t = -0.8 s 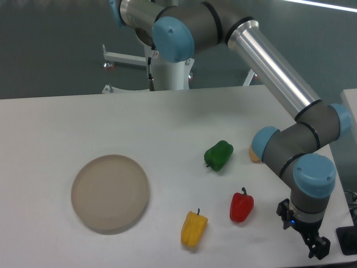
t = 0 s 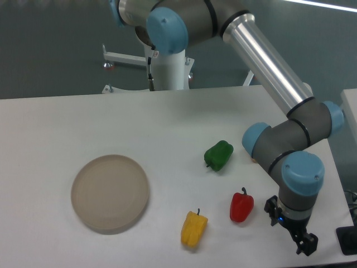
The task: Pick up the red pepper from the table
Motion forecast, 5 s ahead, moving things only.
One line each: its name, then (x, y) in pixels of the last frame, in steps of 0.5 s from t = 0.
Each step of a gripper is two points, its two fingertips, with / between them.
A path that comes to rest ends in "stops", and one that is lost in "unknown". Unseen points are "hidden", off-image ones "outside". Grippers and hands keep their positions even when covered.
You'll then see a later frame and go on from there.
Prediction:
red pepper: (242, 207) (242, 207) (242, 207) (242, 207) (242, 207) (242, 207) (243, 207) (244, 208) (246, 201) (242, 182) (240, 179)
gripper: (301, 252)/(276, 226) (274, 228)/(247, 205) (256, 205)/(227, 190) (261, 205)/(230, 193) (258, 206)/(228, 194) (259, 210)/(230, 198) (260, 212)/(231, 201) (253, 211)/(235, 203) (256, 206)/(238, 198) (253, 186)/(237, 174) (250, 185)/(234, 173)

